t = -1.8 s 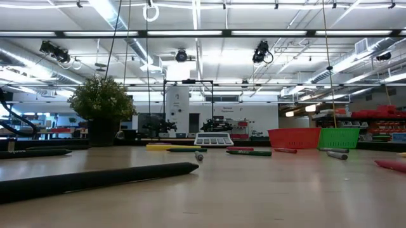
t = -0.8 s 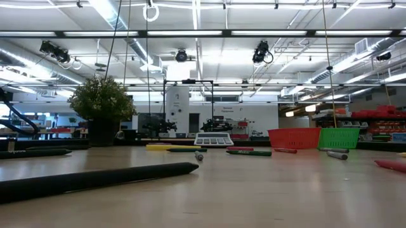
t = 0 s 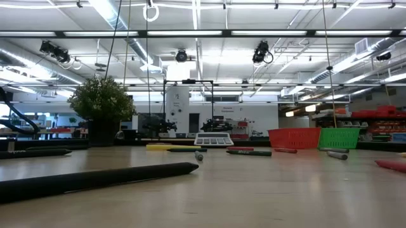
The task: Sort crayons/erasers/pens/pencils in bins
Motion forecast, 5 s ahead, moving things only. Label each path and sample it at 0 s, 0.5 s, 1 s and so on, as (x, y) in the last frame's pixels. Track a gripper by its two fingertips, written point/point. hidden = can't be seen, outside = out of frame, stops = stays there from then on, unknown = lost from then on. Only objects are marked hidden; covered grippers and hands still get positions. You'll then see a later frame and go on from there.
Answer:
black pen: (92, 180) (92, 180) (92, 180) (92, 180) (92, 180) (92, 180) (92, 180) (92, 180) (92, 180) (88, 179) (83, 173)
robot's left gripper: outside outside outside outside (172, 10)/outside (184, 40)/(193, 24) (129, 109)/(133, 102) (136, 144)/(150, 130) (141, 158)/(154, 150) (120, 181)/(129, 178) (111, 181)/(113, 181)
robot's right gripper: outside outside (351, 21)/(355, 40) (356, 66)/(369, 87) outside/(373, 24) outside outside/(339, 1) outside/(348, 2) outside/(349, 2) outside/(354, 1) outside/(354, 1)

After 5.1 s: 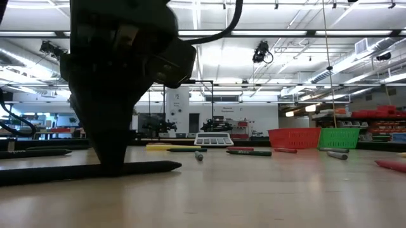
black pen: (82, 172) (109, 149) (166, 96) (232, 48) (269, 27) (269, 32) (271, 35) (278, 20) (280, 11) (280, 10) (283, 22)
robot's left gripper: (110, 180)/(111, 180) (112, 169)/(113, 170) (186, 96)/(189, 94) (244, 47)/(248, 43) (280, 24)/(284, 20) (266, 31)/(268, 27) (274, 36)/(275, 32) (278, 17)/(278, 13) (278, 9)/(278, 6) (278, 9)/(278, 6) (277, 10)/(277, 3)
robot's right gripper: outside/(354, 1) outside/(353, 1) outside outside outside outside/(326, 1) outside/(303, 11) (278, 4)/(289, 16) (272, 6)/(283, 19) (274, 11)/(280, 16) (277, 14)/(279, 17)

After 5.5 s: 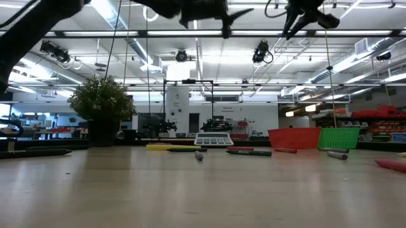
black pen: (285, 35) (285, 66) (282, 94) (294, 99) (291, 105) (292, 113) (293, 118) hidden hidden hidden hidden
robot's left gripper: (254, 7)/outside outside outside outside outside outside outside outside outside (253, 2)/outside (226, 42)/(231, 35)
robot's right gripper: (283, 39)/(286, 41) (285, 69)/(288, 70) (283, 94)/(286, 94) (296, 98)/(300, 99) (290, 106)/(294, 107) (289, 113)/(292, 114) (290, 117)/(293, 118) (289, 119)/(295, 121) (284, 117)/(292, 120) (276, 95)/(283, 99) (277, 54)/(282, 60)

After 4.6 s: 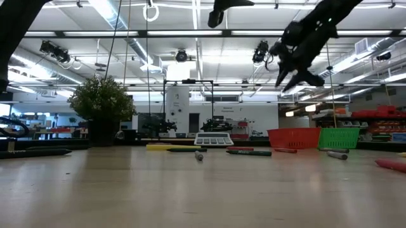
robot's left gripper: (253, 3)/outside (208, 52)/(214, 47) (148, 80)/(155, 79) (107, 91)/(118, 90) (67, 121)/(80, 123) (68, 140)/(80, 142) (69, 141)/(79, 142) (70, 144)/(78, 144) (71, 147)/(77, 147) stops
robot's right gripper: (275, 85)/(281, 90) (278, 48)/(282, 55) (279, 40)/(281, 48) (284, 43)/(286, 51) (285, 55)/(289, 61) (290, 70)/(296, 75) (281, 65)/(286, 71) (276, 61)/(281, 68) (276, 60)/(281, 67) (276, 55)/(281, 63) (278, 49)/(283, 56)

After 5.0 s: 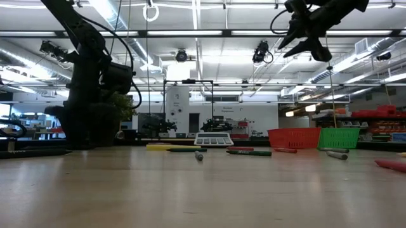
dark pen: (58, 148) (58, 148) (58, 147) (85, 125) (128, 88) (171, 52) (180, 41) (190, 30) (192, 27) stops
robot's left gripper: (72, 148)/(78, 149) (69, 153)/(76, 155) (72, 152)/(74, 153) (103, 135)/(105, 134) (157, 87)/(159, 86) (181, 49)/(181, 47) (195, 31)/(195, 29) (200, 23)/(200, 20) (201, 20)/(201, 18) stops
robot's right gripper: (278, 49)/(283, 56) (281, 42)/(285, 50) (281, 39)/(285, 47) (274, 30)/(277, 39) outside/(263, 4) outside outside outside/(215, 5) outside/(209, 14) outside/(207, 14) outside/(207, 11)

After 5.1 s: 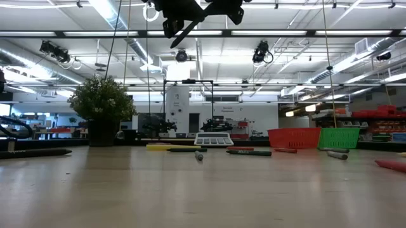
dark pen: (193, 24) (193, 24) (193, 23) (193, 23) (192, 23) (219, 41) (264, 70) (285, 94) (287, 111) (284, 116) (283, 118)
robot's left gripper: (203, 18)/(203, 16) (203, 19)/(203, 15) (203, 18)/(203, 16) (203, 18)/(203, 15) (202, 19)/(203, 14) (191, 40)/(193, 32) (180, 37)/(182, 29) (179, 38)/(181, 29) (178, 39)/(182, 30) (181, 34)/(185, 26) (194, 18)/(198, 9)
robot's right gripper: outside/(207, 11) outside/(207, 10) (209, 1)/(209, 12) (210, 3)/(209, 6) (210, 0)/(210, 3) (225, 20)/(225, 22) (268, 54)/(268, 54) (288, 86)/(288, 85) (287, 101)/(287, 100) (284, 102)/(285, 102) (284, 103)/(285, 102)

